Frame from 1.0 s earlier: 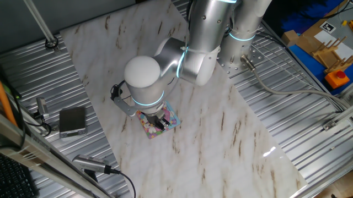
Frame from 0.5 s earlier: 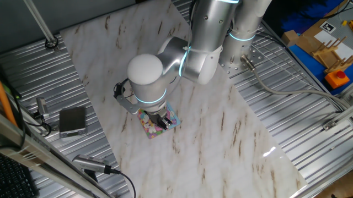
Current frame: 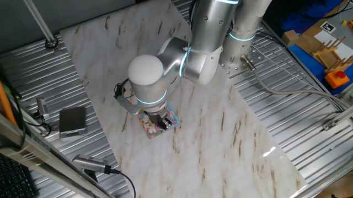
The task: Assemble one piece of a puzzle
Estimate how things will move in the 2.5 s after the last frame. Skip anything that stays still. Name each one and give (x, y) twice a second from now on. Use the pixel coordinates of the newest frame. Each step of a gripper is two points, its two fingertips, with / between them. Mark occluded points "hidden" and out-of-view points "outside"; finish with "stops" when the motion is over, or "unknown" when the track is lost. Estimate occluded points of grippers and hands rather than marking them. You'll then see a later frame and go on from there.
gripper: (160, 127)/(160, 127) (157, 117)/(157, 117) (145, 106)/(145, 106) (140, 102)/(140, 102) (139, 100)/(139, 100) (133, 83)/(133, 83)

